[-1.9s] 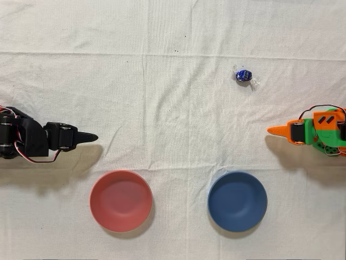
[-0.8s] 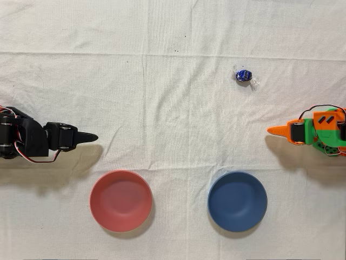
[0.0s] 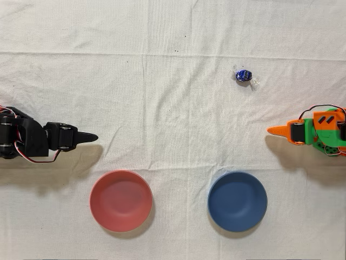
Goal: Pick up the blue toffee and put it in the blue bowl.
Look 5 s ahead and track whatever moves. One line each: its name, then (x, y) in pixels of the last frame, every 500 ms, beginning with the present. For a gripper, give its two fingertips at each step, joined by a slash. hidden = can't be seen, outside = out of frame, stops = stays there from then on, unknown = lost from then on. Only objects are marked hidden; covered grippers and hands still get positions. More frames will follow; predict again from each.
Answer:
gripper: (262, 131)/(262, 131) (262, 131)/(262, 131) (265, 129)/(265, 129) (265, 120)/(265, 120) (261, 89)/(261, 89) (255, 73)/(258, 76) (250, 69)/(260, 77) (246, 70)/(261, 83) (240, 70)/(255, 81) (237, 72)/(252, 83) (232, 77)/(245, 86)

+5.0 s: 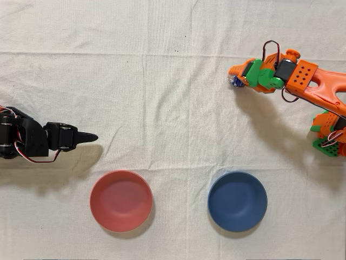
blue wrapped toffee: (240, 81) (240, 82) (242, 84) (251, 84) (255, 98) (249, 126) (240, 160) (251, 199) (245, 202) (239, 204) (228, 198)
gripper: (232, 77)/(245, 86) (231, 77)/(239, 81) (232, 77)/(239, 80) (241, 76)/(248, 79) (250, 84)/(257, 86) (240, 122)/(246, 120) (232, 160)/(238, 155) (244, 200)/(248, 194) (237, 204)/(242, 199) (232, 208)/(239, 202) (232, 204)/(246, 191)

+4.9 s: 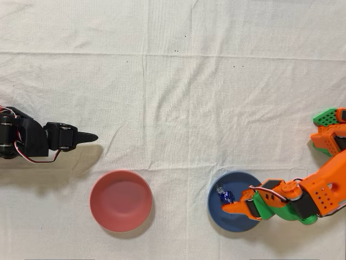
gripper: (232, 205)/(247, 192) (231, 191)/(237, 186) (238, 150)/(238, 150) (253, 135)/(253, 135) (260, 136)/(260, 136) (260, 137)/(260, 137) (262, 134)/(262, 134) (263, 133)/(263, 133) (263, 124)/(263, 124) stops

